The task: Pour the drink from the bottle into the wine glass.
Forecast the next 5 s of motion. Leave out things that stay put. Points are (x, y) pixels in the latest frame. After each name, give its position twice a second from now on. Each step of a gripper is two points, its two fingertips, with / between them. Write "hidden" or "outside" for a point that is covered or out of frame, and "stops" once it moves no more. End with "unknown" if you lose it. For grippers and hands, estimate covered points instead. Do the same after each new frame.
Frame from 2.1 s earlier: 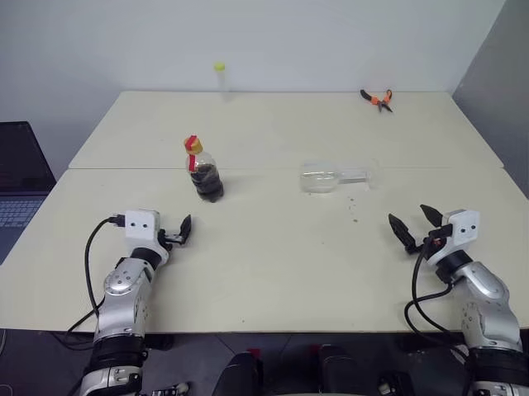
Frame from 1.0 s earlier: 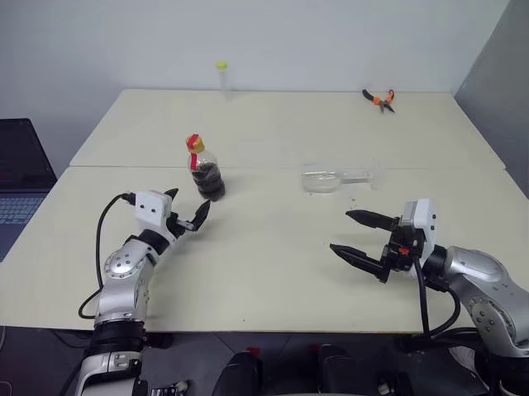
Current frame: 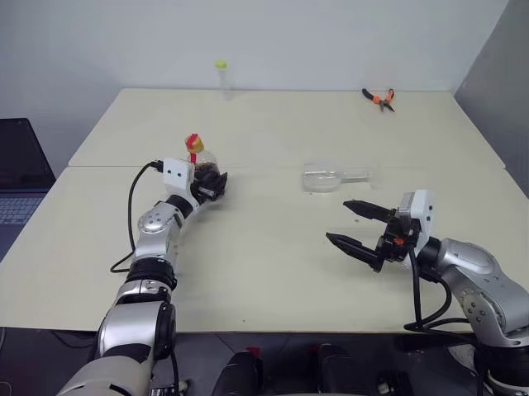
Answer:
plastic bottle of dark drink: (205, 173) (205, 172) (275, 202) (311, 236) (311, 239) (312, 239) (312, 239) (314, 241) (317, 243) stops
yellow bottle cap with red tape: (193, 143) (193, 143) (273, 172) (321, 208) (323, 212) (324, 212) (325, 212) (330, 215) (338, 221) stops
left gripper: (194, 165)/(227, 172) (197, 168)/(222, 174) (273, 199)/(293, 213) (315, 231)/(321, 250) (316, 233)/(322, 252) (316, 233)/(322, 252) (316, 233)/(323, 251) (317, 234)/(322, 253) (319, 237)/(323, 256) (323, 241)/(328, 260) (323, 239)/(328, 258)
right gripper: (326, 233)/(343, 203) (323, 229)/(342, 200) (331, 233)/(353, 200) (317, 225)/(343, 191) (311, 225)/(336, 196) (304, 222)/(327, 191) (309, 216)/(320, 200) (320, 222)/(321, 206) (331, 229)/(329, 208) (323, 224)/(343, 193) (314, 228)/(344, 208)

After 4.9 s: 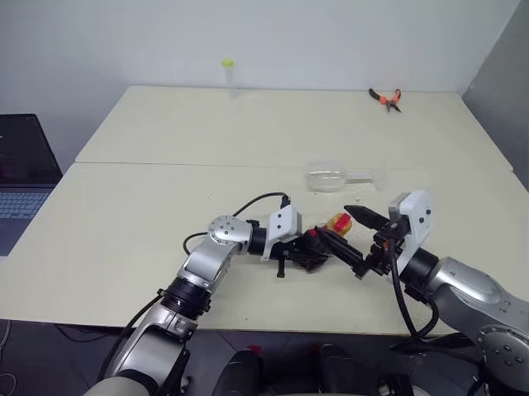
right gripper: (314, 227)/(344, 207) (312, 231)/(342, 210) (314, 230)/(341, 211) (315, 226)/(339, 210) (318, 225)/(339, 208) (328, 226)/(341, 198) (337, 226)/(343, 188) (332, 223)/(347, 185) (330, 214)/(354, 180) (326, 215)/(355, 186) (346, 230)/(374, 202)

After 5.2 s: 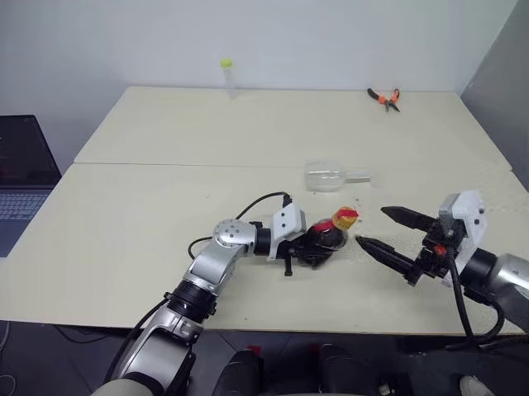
plastic bottle of dark drink: (327, 239) (327, 239) (327, 239) (327, 239) (327, 239) (331, 239) (332, 237) (332, 237) (328, 229) (303, 183) (252, 175)
yellow bottle cap with red tape: (346, 215) (346, 216) (346, 215) (347, 215) (347, 214) (357, 206) (393, 228) (415, 249) (411, 254) (411, 254) hidden
left gripper: (329, 232)/(336, 251) (329, 232)/(336, 250) (329, 232)/(336, 251) (329, 232)/(336, 251) (329, 232)/(336, 251) (332, 231)/(339, 250) (333, 231)/(342, 250) (334, 230)/(343, 250) (330, 223)/(340, 242) (298, 181)/(316, 196) (244, 175)/(265, 184)
right gripper: (355, 236)/(381, 209) (331, 212)/(361, 186) (346, 222)/(373, 197) (337, 223)/(362, 201) (330, 216)/(346, 203) (344, 206)/(354, 198) (378, 225)/(390, 220) (395, 246)/(414, 240) (380, 251)/(411, 241) (356, 230)/(383, 206) (317, 228)/(341, 201)

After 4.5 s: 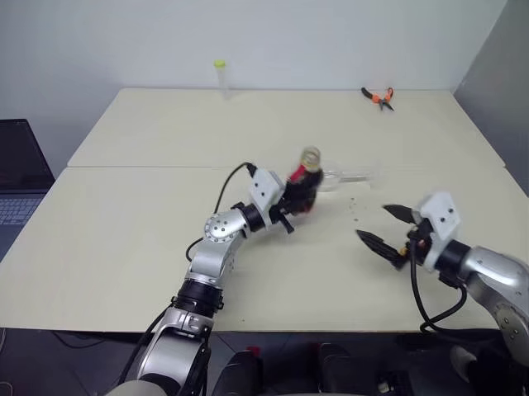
plastic bottle of dark drink: (303, 183) (252, 175) (201, 167) (198, 172) (198, 172) (197, 172) (193, 172) (190, 174) stops
clear wine glass: (336, 177) (336, 177) (336, 177) (336, 177) (336, 177) (336, 177) (336, 177) (333, 175) (333, 171) (333, 157) (299, 156)
left gripper: (298, 181)/(316, 196) (244, 175)/(265, 184) (190, 168)/(214, 172) (178, 177)/(210, 182) (178, 192)/(213, 201) (219, 210)/(249, 226) (247, 193)/(269, 219) (253, 191)/(274, 216) (255, 188)/(276, 213) (233, 197)/(256, 221) (215, 196)/(239, 220)
right gripper: (356, 230)/(383, 206) (317, 228)/(341, 201) (278, 226)/(299, 196) (283, 231)/(304, 200) (297, 230)/(320, 200) (337, 205)/(362, 179) (359, 186)/(365, 160) (355, 177)/(357, 160) (354, 171)/(355, 161) (337, 175)/(344, 171) (293, 179)/(302, 177)

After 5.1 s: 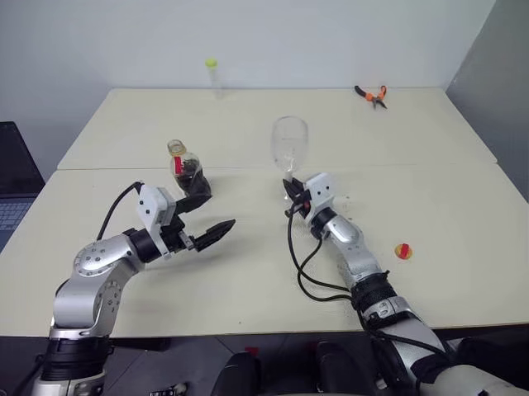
plastic bottle of dark drink: (188, 174) (188, 174) (188, 174) (188, 174) (192, 173) (196, 172) (197, 171) (198, 171) (200, 171) (247, 137) (270, 119)
clear wine glass: (290, 157) (294, 160) (298, 163) (300, 165) (300, 165) (307, 167) stops
left gripper: (212, 195)/(236, 219) (212, 181)/(238, 208) (213, 168)/(240, 196) (213, 158)/(241, 188) (199, 175)/(230, 198) (170, 191)/(207, 199) (178, 183)/(211, 191) (185, 175)/(215, 184) (192, 168)/(218, 177) (236, 134)/(260, 144) (260, 112)/(276, 129)
right gripper: (283, 179)/(293, 177) (280, 187)/(296, 181) (278, 196)/(300, 184) (280, 204)/(304, 188) (306, 216)/(329, 198) (299, 240)/(317, 203) (296, 231)/(315, 194) (293, 222)/(313, 185) (290, 213)/(312, 176) (297, 196)/(323, 165) (304, 181)/(334, 156)

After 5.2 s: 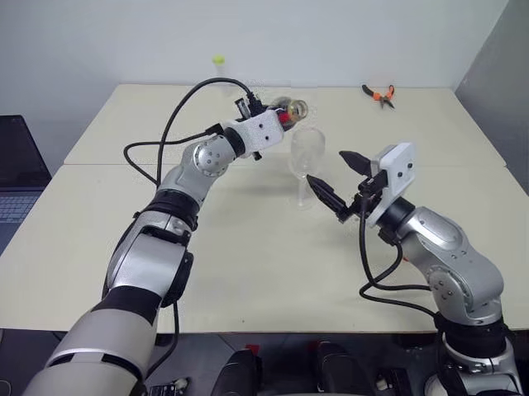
plastic bottle of dark drink: (272, 116) (270, 112) (273, 107) (275, 102) (276, 100) (272, 100) (269, 98) (269, 97) (269, 97) (271, 106) (245, 109)
left gripper: (264, 106)/(276, 128) (264, 100)/(272, 123) (265, 94)/(271, 118) (266, 89)/(270, 113) (265, 86)/(269, 111) (261, 88)/(266, 112) (258, 86)/(263, 111) (258, 85)/(263, 110) (259, 86)/(264, 110) (265, 93)/(271, 118) (232, 110)/(253, 122)
right gripper: (307, 175)/(339, 153) (300, 172)/(333, 150) (300, 174)/(333, 152) (299, 175)/(332, 154) (299, 177)/(331, 156) (298, 177)/(330, 156) (298, 177)/(330, 157) (298, 178)/(330, 156) (297, 178)/(329, 158) (295, 180)/(326, 159) (288, 193)/(318, 163)

